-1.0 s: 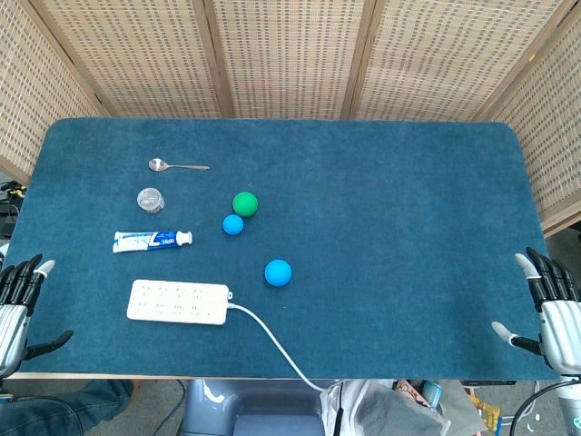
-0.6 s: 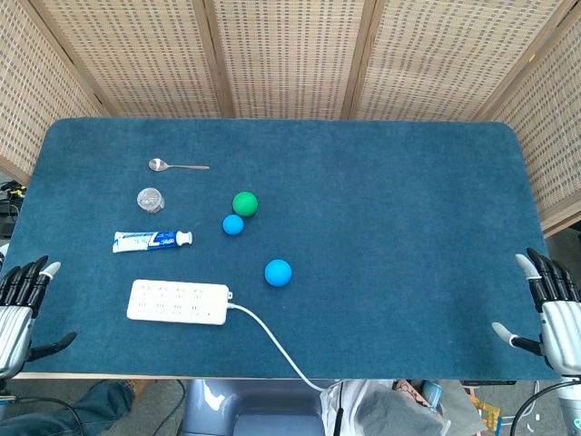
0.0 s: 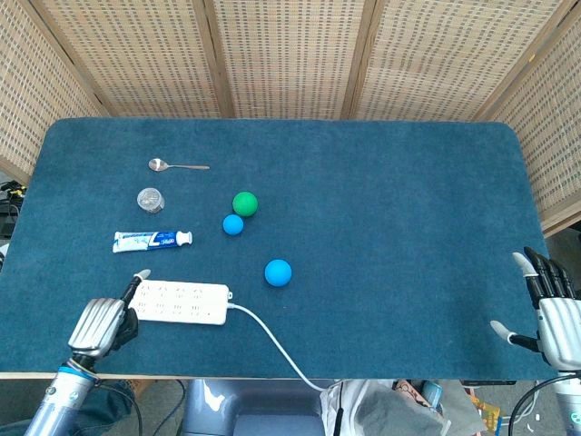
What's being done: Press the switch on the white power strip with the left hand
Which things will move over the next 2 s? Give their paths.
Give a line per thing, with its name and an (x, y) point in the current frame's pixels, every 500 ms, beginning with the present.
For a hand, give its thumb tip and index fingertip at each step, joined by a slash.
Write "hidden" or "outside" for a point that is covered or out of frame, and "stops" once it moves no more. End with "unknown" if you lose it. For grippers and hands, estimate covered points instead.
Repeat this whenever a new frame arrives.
left robot hand: (132, 313)/(148, 272) (180, 322)/(197, 294) (190, 326)/(208, 302) stops

